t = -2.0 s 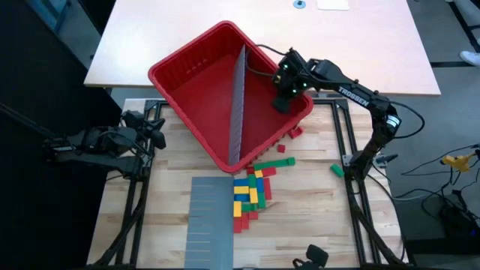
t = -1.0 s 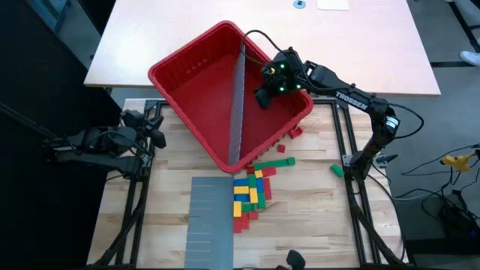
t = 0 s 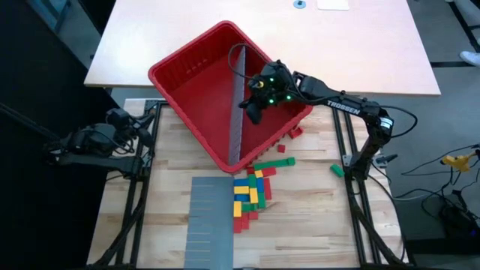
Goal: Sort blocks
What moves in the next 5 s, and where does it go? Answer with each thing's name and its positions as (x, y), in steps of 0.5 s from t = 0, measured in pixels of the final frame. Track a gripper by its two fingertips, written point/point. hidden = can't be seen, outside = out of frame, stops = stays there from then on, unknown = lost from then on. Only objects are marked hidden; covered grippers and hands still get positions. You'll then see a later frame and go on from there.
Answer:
red plastic bin: (230, 96) (230, 96) (230, 96) (231, 96) (231, 96) (232, 96) (235, 97) (237, 98) (241, 99) stops
grey slotted divider: (237, 106) (237, 106) (237, 106) (237, 107) (238, 107) (239, 107) (243, 108) (247, 108) (253, 107) (256, 108) (258, 108)
long green block: (270, 164) (270, 164) (270, 164) (270, 164) (271, 164) (271, 164) (278, 164) (285, 163) (298, 159) (303, 156) (307, 155)
green cube: (291, 161) (291, 161) (291, 161) (291, 161) (292, 161) (292, 161) (298, 160) (305, 159) (317, 155) (322, 153) (325, 151)
red block: (295, 132) (295, 132) (295, 132) (295, 132) (296, 132) (296, 132) (300, 131) (304, 130) (306, 130) stops
left gripper: (155, 116)/(154, 114) (158, 118)/(158, 116) (162, 119)/(161, 117) (166, 121)/(166, 118) (171, 122)/(171, 120) (177, 123)/(176, 121) stops
right gripper: (239, 106)/(239, 103) (245, 112)/(244, 107) (251, 118)/(249, 111) (260, 121)/(257, 115) (271, 123)/(268, 118) (281, 125)/(279, 122) (291, 123)/(289, 120) (297, 115)/(294, 112) (303, 106)/(300, 103) (299, 96)/(297, 93) (293, 86)/(292, 83)

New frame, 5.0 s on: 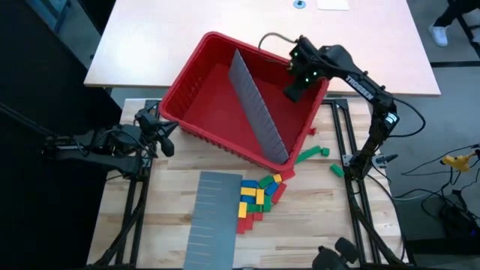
right gripper: (293, 86)/(292, 83) (284, 88)/(283, 85) (278, 92)/(277, 89) (276, 101)/(277, 96) (274, 109)/(277, 102) (270, 118)/(279, 108) (266, 124)/(277, 113) (264, 128)/(276, 117) (263, 130)/(275, 120) (266, 130)/(274, 123) (269, 129)/(272, 126)

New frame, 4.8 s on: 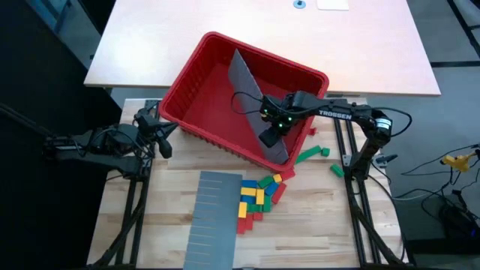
grey slotted divider: (257, 108) (255, 109) (253, 110) (256, 102) (253, 96) (252, 90) (246, 96) (244, 106) (244, 113) stops
left gripper: (178, 124)/(177, 122) (178, 124)/(177, 122) (178, 124)/(177, 122) (178, 123)/(177, 121) (177, 121)/(176, 118) (171, 113)/(169, 109) (174, 100)/(169, 87) (180, 93)/(177, 78) (187, 89)/(189, 74) (198, 90)/(201, 77) (199, 87)/(200, 83)
right gripper: (269, 130)/(272, 127) (268, 126)/(271, 123) (270, 120)/(272, 118) (274, 112)/(276, 109) (277, 104)/(279, 102) (280, 100)/(283, 97) (279, 106)/(282, 104) (278, 115)/(280, 113) (277, 122)/(279, 120) stops

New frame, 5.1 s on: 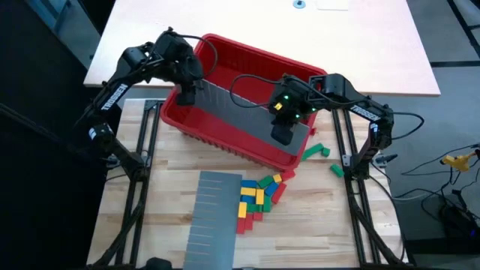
grey slotted divider: (246, 114) (247, 113) (249, 100) (250, 93) stops
left gripper: (199, 87)/(200, 84) (199, 87)/(199, 85) (199, 77)/(199, 75) (200, 71)/(201, 69) (202, 72)/(203, 70) (206, 72)/(207, 70) stops
right gripper: (278, 123)/(280, 121) (280, 121)/(281, 119) (282, 109)/(283, 107) (283, 104)/(284, 102) (283, 105)/(285, 103) (287, 104)/(288, 102) (288, 103)/(289, 101) (288, 103)/(289, 100) (287, 103)/(289, 100) stops

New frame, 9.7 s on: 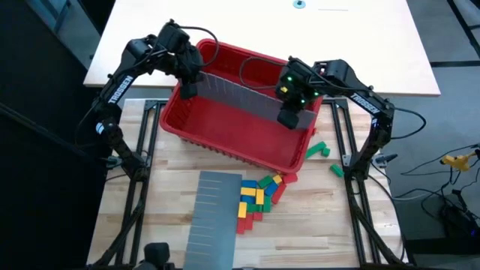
left gripper: (202, 81)/(205, 73) (202, 81)/(205, 69) (202, 80)/(205, 66) (203, 75)/(205, 61) (201, 70)/(203, 55) (197, 65)/(203, 52) (193, 63)/(198, 53) (189, 62)/(191, 56) (185, 62)/(185, 59) (189, 65)/(189, 62) (192, 69)/(193, 66)
right gripper: (283, 110)/(287, 103) (281, 108)/(286, 99) (279, 107)/(285, 95) (278, 102)/(284, 88) (269, 96)/(275, 81) (266, 82)/(271, 69) (262, 80)/(265, 71) (257, 83)/(258, 76) (251, 85)/(252, 81) (260, 93)/(261, 89) (269, 100)/(269, 97)

